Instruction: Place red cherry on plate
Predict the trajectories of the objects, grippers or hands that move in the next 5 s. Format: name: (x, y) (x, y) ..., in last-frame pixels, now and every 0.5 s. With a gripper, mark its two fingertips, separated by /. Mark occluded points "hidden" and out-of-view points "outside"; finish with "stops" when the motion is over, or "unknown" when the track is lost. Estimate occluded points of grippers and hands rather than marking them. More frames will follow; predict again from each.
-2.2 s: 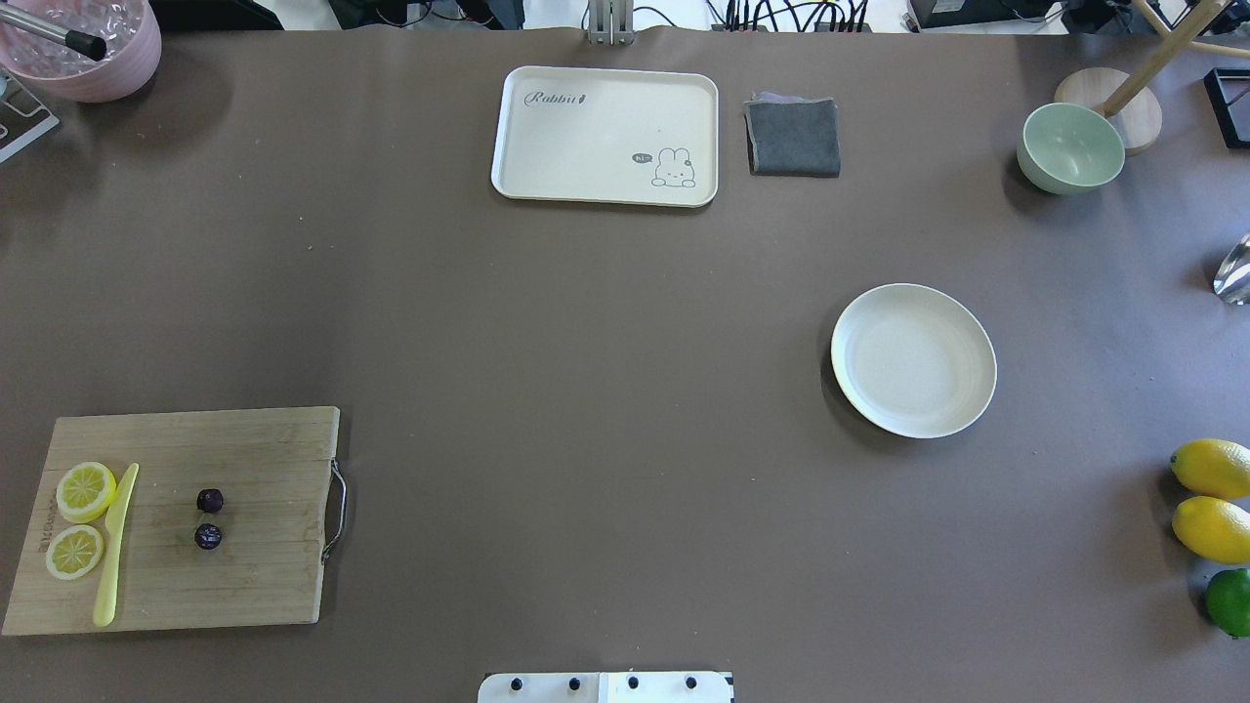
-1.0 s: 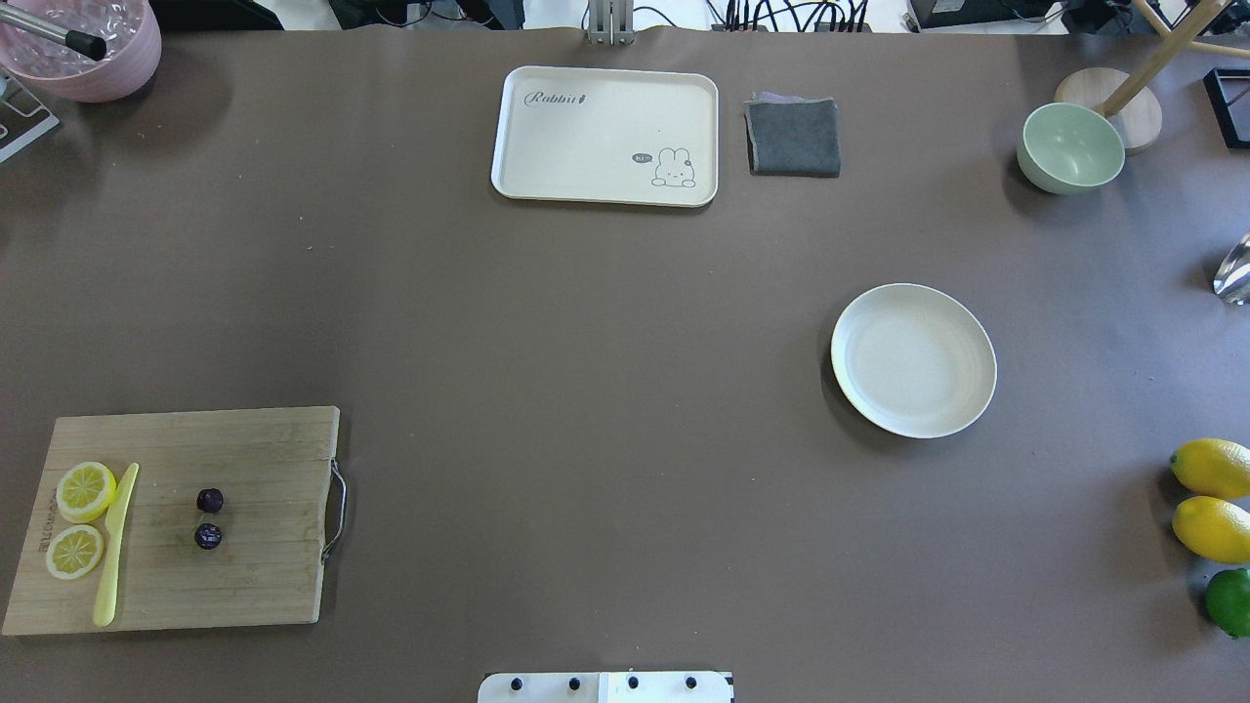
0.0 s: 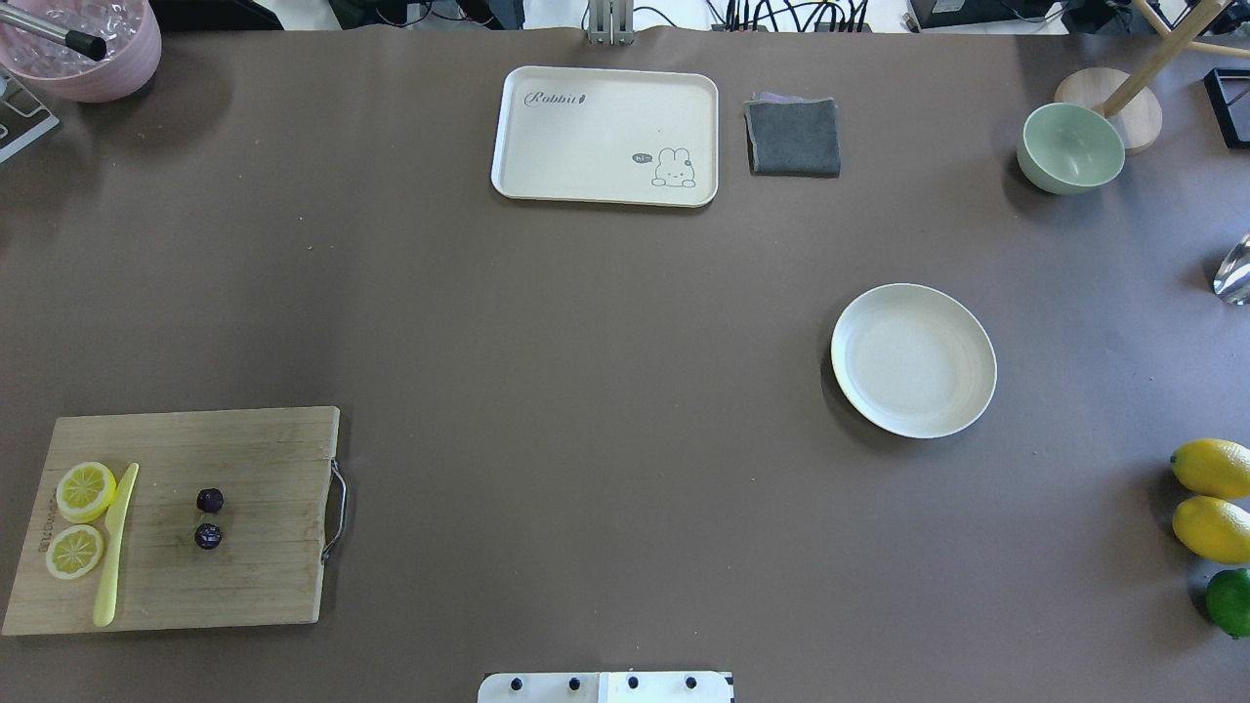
round cream plate: (914, 359) (914, 359) (914, 359) (914, 359) (914, 359) (888, 351) (789, 334) (656, 361) (600, 400) stops
robot's left gripper: outside outside outside outside outside outside outside (5, 342)/(80, 331) (120, 450)/(189, 438) (175, 498)/(235, 493) (195, 506)/(233, 503)
robot's right gripper: outside (1210, 288)/outside (1040, 327)/(1107, 322) (991, 359)/(1038, 356) (958, 355)/(993, 356) (956, 359)/(964, 360) (867, 333)/(870, 334) (714, 378)/(717, 379) (677, 412)/(680, 413) (673, 406)/(682, 408) (658, 375)/(717, 393)

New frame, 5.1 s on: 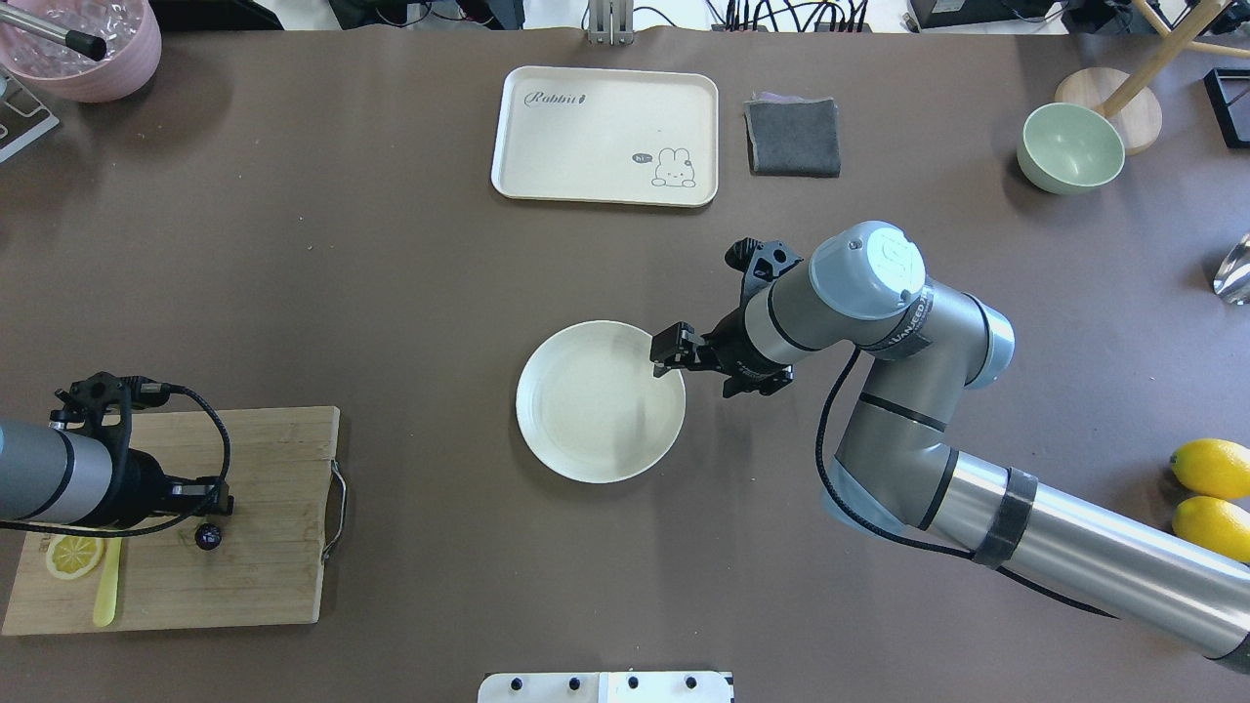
pair of dark red cherries: (207, 519) (299, 487) (400, 453) (564, 417) (593, 421) stops
robot's left gripper: (199, 506)/(231, 503) (227, 494)/(237, 493) (399, 432)/(409, 430) (557, 396)/(568, 394) (580, 406)/(593, 403) (574, 397)/(609, 389) (439, 333)/(513, 329) (161, 226)/(240, 250) outside outside outside
robot's right gripper: (658, 372)/(719, 391) (681, 339)/(744, 361) (817, 276)/(878, 301) (913, 263)/(973, 284) (996, 287)/(1056, 302) (1014, 297)/(1074, 311) (1038, 289)/(1099, 303) (1149, 262)/(1216, 265) outside outside outside

